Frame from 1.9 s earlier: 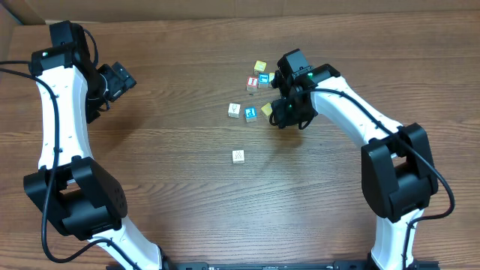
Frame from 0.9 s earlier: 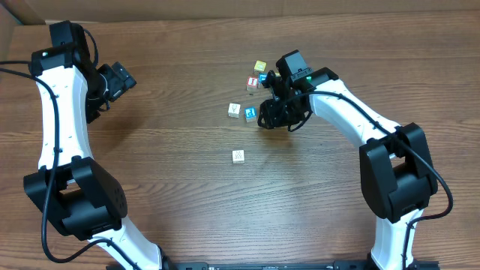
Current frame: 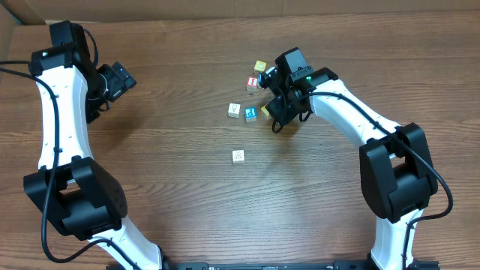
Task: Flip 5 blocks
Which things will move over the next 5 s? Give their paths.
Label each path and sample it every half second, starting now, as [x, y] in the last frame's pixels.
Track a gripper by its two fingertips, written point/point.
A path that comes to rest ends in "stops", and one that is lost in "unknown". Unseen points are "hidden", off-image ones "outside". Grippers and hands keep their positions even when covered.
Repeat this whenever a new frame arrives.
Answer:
robot's right gripper: [272, 116]/[286, 104] [282, 112]/[295, 99] [282, 118]/[293, 107] [280, 121]/[291, 111] [277, 116]/[288, 108] [282, 122]/[290, 118] [260, 129]/[270, 126] [252, 145]/[261, 145] [258, 151]/[266, 151] stops

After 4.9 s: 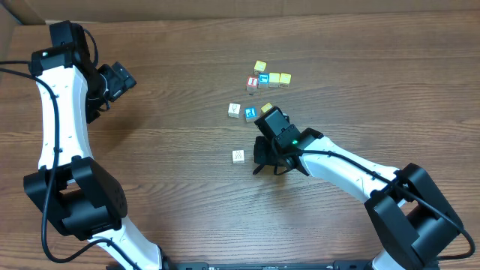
robot's right gripper: [258, 154]/[267, 154] [251, 157]/[263, 157] [247, 156]/[264, 157] [248, 149]/[263, 149] [264, 151]/[265, 151] [263, 154]/[264, 154] [262, 155]/[263, 155] [258, 154]/[260, 155] [261, 153]/[262, 153] [266, 154]/[266, 154] [260, 157]/[260, 157]

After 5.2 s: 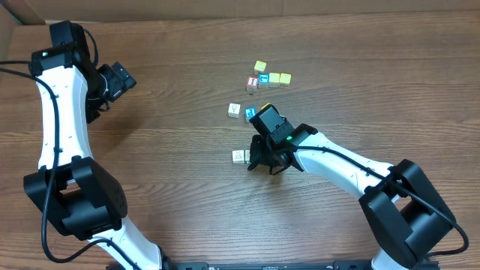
block with yellow face and blue X face: [268, 111] [268, 111] [268, 111] [268, 111] [268, 111] hidden [278, 121] [282, 140] [274, 160] [273, 167] [273, 169]
robot's right gripper: [259, 156]/[259, 156] [257, 154]/[258, 154] [265, 106]/[285, 107] [268, 99]/[288, 93] [266, 114]/[282, 108] [268, 116]/[277, 113] [272, 113]/[280, 110] [285, 145]/[295, 144] [267, 166]/[277, 164] [267, 169]/[280, 167] [268, 167]/[288, 164]

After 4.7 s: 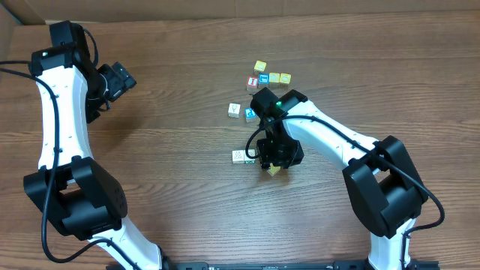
block with yellow face and blue X face: [273, 169] [273, 169] [273, 169] hidden hidden hidden hidden hidden [298, 184] stops
robot's right gripper: [265, 170]/[283, 167] [270, 169]/[291, 166] [267, 168]/[284, 165] [270, 179]/[281, 176] [273, 171]/[285, 167] [288, 163]/[299, 159] [283, 161]/[293, 158] [287, 157]/[295, 155] [294, 189]/[303, 188] [283, 187]/[307, 186] [282, 177]/[312, 175]

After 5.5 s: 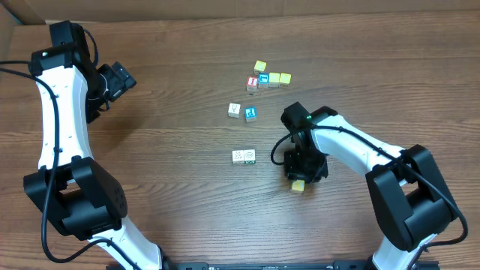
block with yellow face and blue X face: [298, 186] [284, 147] [285, 159] [287, 167] [286, 167] [281, 166] [272, 162] [268, 160] [268, 159] hidden hidden
robot's right gripper: [292, 183]/[302, 183] [279, 136]/[288, 136] [268, 130]/[299, 132] [293, 140]/[309, 142] [301, 174]/[301, 174] [288, 173]/[288, 173] [279, 165]/[279, 165] [276, 159]/[276, 159] [283, 176]/[283, 176] [281, 178]/[281, 178] [275, 177]/[275, 177]

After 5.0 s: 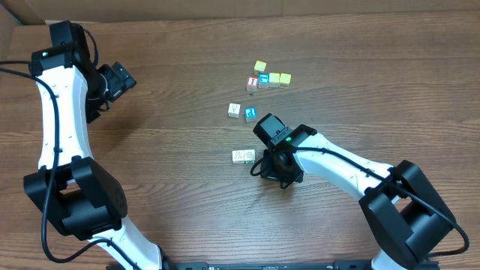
robot's right gripper: [275, 177]/[275, 177] [271, 175]/[271, 175] [266, 169]/[266, 169] [263, 173]/[263, 173] [280, 143]/[280, 143] [278, 151]/[278, 151] [277, 151]/[277, 151] [272, 153]/[272, 153] [275, 150]/[275, 150] [275, 150]/[275, 150] [271, 150]/[271, 150]

